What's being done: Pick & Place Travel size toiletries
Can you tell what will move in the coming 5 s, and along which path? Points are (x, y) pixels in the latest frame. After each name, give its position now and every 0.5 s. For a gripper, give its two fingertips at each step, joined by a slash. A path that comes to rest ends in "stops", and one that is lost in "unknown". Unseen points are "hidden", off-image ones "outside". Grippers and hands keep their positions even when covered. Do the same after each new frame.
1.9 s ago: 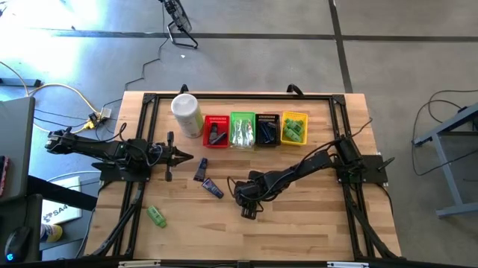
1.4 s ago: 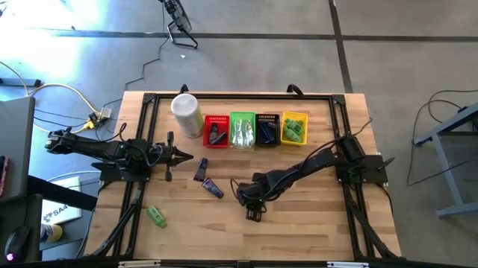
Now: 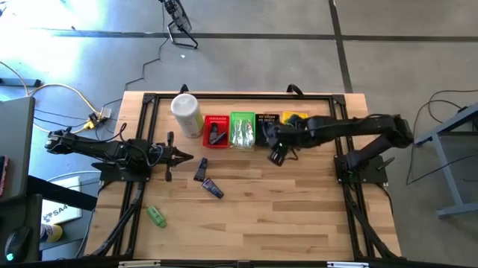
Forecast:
robot's right gripper: (274, 145)/(279, 138) (288, 134)/(294, 128) (291, 127)/(297, 124) (289, 126)/(299, 121) (292, 121)/(298, 117) (287, 123)/(288, 122) (271, 135)/(271, 135) (267, 149)/(267, 149) (280, 148)/(280, 148) (288, 147)/(289, 147) (297, 144)/(297, 144)

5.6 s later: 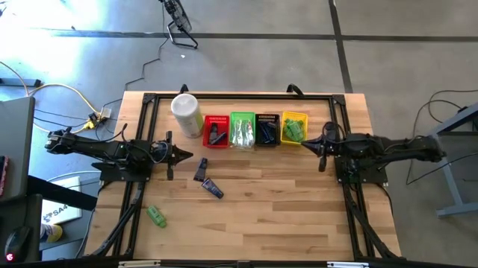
robot's left gripper: (193, 155)/(193, 155) (193, 155)/(193, 155) (194, 153)/(194, 154) (203, 157)/(203, 157) (209, 161)/(209, 161) (198, 165)/(198, 165) (182, 170)/(182, 170) (180, 169)/(181, 170) (175, 166)/(185, 173) (180, 164)/(193, 171) (185, 162)/(198, 170)

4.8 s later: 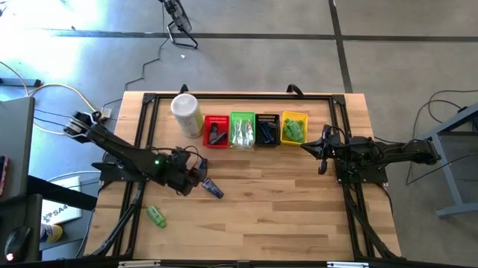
dark gray toiletry tube: (201, 170) hidden hidden hidden hidden hidden hidden hidden hidden hidden (205, 147)
robot's left gripper: (184, 162)/(197, 169) (191, 164)/(204, 171) (196, 160)/(208, 168) (195, 162)/(207, 169) (196, 162)/(209, 169) (197, 163)/(208, 169) (199, 163)/(207, 168) (199, 164)/(206, 168) (200, 165)/(206, 168) (202, 162)/(207, 166) (221, 152)/(226, 157)

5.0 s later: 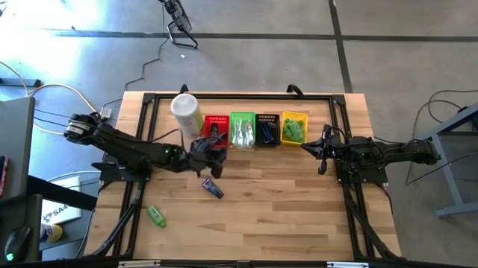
dark gray toiletry tube: (205, 147) hidden hidden hidden hidden hidden hidden (218, 131) stops
robot's left gripper: (221, 152)/(226, 157) (223, 134)/(228, 138) (221, 127)/(227, 131) (221, 126)/(227, 130) (218, 123)/(227, 128) (225, 131)/(231, 135) (238, 148)/(240, 152) (232, 169)/(233, 174) (221, 178)/(223, 182) stops

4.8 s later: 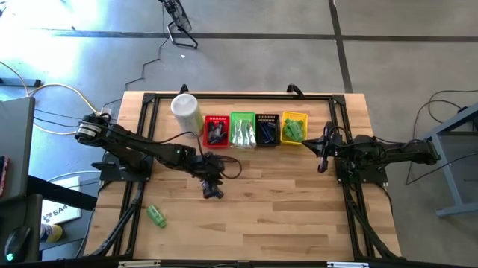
robot's left gripper: (222, 179)/(223, 183) (222, 177)/(221, 182) (223, 174)/(220, 186) (221, 179)/(217, 192) (220, 188)/(215, 200) (219, 189)/(214, 201) (218, 188)/(214, 200) (218, 190)/(215, 198) stops

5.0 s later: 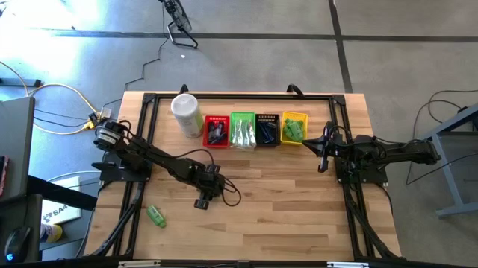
robot's left gripper: (217, 189)/(215, 196) (218, 185)/(216, 192) (221, 163)/(222, 171) (223, 137)/(227, 144) (221, 123)/(227, 127) (220, 123)/(226, 126) (220, 124)/(226, 127) (218, 122)/(227, 128) (224, 129)/(231, 136) (227, 161)/(231, 169) (204, 190)/(211, 195)

